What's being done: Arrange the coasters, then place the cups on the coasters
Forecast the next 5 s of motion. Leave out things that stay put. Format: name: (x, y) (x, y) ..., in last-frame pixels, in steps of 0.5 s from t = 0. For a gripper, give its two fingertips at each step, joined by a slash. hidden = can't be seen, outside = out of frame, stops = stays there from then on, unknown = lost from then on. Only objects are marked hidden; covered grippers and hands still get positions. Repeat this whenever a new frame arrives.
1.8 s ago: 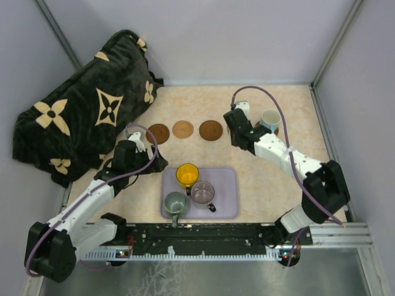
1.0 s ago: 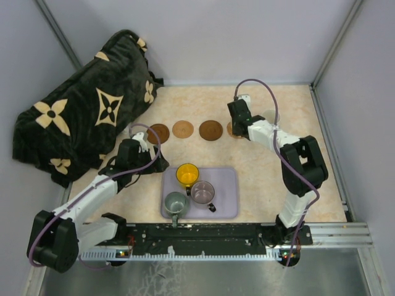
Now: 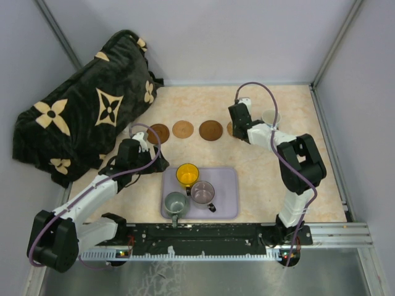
robot's left gripper: (151, 165)/(168, 164) (151, 165)/(168, 164) (151, 165)/(168, 164) (151, 165)/(168, 163) (151, 165)/(168, 163) (151, 165)/(168, 163) (151, 165)/(168, 163) (151, 165)/(168, 163) (156, 167)/(173, 167) (158, 170)/(175, 171) (157, 171)/(175, 171)
robot's right gripper: (240, 131)/(242, 131) (240, 132)/(242, 132) (240, 132)/(243, 132) (240, 133)/(242, 133) (240, 133)/(242, 133) (239, 132)/(243, 133) (236, 130)/(247, 131) (237, 121)/(250, 122) (225, 135)/(238, 134) (208, 171)/(219, 166) (207, 202)/(221, 193)

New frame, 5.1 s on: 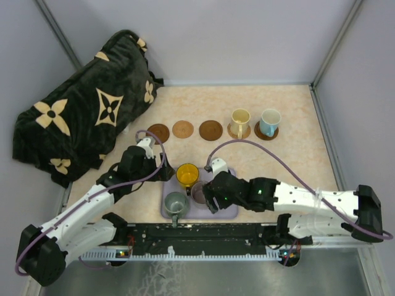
purple mug: (202, 194) (202, 194) (202, 194) (202, 193) (204, 191) (207, 180) hidden hidden hidden hidden hidden
robot's right gripper: (207, 202)/(221, 193) (207, 212)/(218, 205) (209, 211)/(218, 205) (208, 208)/(213, 205) (210, 207)/(212, 205) (217, 198)/(219, 197) (214, 162)/(217, 161) (208, 137)/(210, 136) (213, 135)/(216, 135) (211, 135)/(214, 135) (210, 135)/(212, 135)

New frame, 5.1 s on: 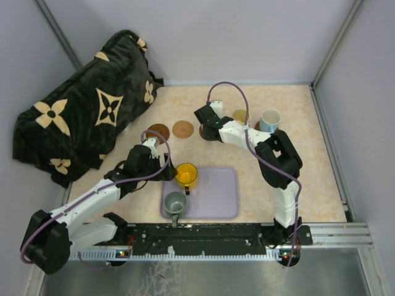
robot's left gripper: (159, 171)/(177, 172) (159, 171)/(177, 172) (159, 171)/(177, 172) (159, 171)/(177, 172) (159, 171)/(177, 172) (159, 171)/(177, 172) (159, 167)/(177, 169) (171, 177)/(187, 182) (177, 182)/(194, 189) (178, 184)/(184, 186) (179, 183)/(181, 184)
robot's right gripper: (210, 135)/(212, 135) (210, 136)/(212, 136) (210, 135)/(213, 135) (210, 136)/(213, 136) (206, 132)/(213, 133) (204, 132)/(216, 132) (209, 128)/(223, 128) (217, 137)/(231, 137) (220, 139)/(233, 139) stops

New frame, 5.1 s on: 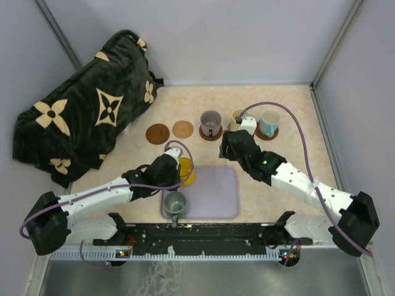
yellow mug: (184, 171) (184, 150) (186, 121) (184, 121) (182, 121) (181, 121) (180, 122) stops
robot's left gripper: (177, 180)/(180, 181) (181, 153)/(184, 154) (181, 131)/(184, 131) (179, 129)/(182, 129) (179, 129)/(182, 129) (178, 128)/(181, 128) (178, 131)/(181, 131) stops
robot's right gripper: (221, 146)/(234, 147) (229, 151)/(243, 152) (235, 157)/(247, 158) (236, 158)/(248, 159) (235, 159)/(247, 160) (234, 160)/(246, 161) (234, 160)/(245, 161) stops

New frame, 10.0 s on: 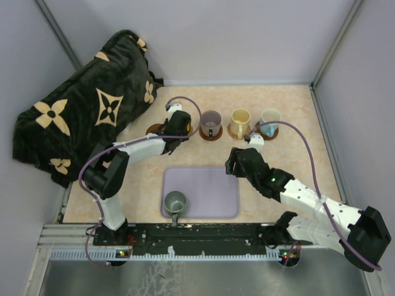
gray-green mug: (176, 205) (176, 205) (176, 205) (176, 205) (176, 205) (176, 205) (176, 205) (176, 204) (176, 204) (175, 197) (175, 189)
robot's left gripper: (177, 133)/(184, 133) (175, 137)/(182, 136) (174, 138)/(182, 137) (165, 145)/(183, 144) (160, 171)/(180, 173) (162, 211)/(182, 216) (158, 216)/(179, 220) (163, 214)/(178, 217) (172, 216)/(172, 216) (171, 214)/(174, 214) (170, 203)/(173, 204)
robot's right gripper: (226, 163)/(239, 164) (226, 163)/(239, 163) (226, 163)/(239, 163) (226, 163)/(239, 163) (222, 164)/(237, 165) (219, 165)/(236, 165) stops

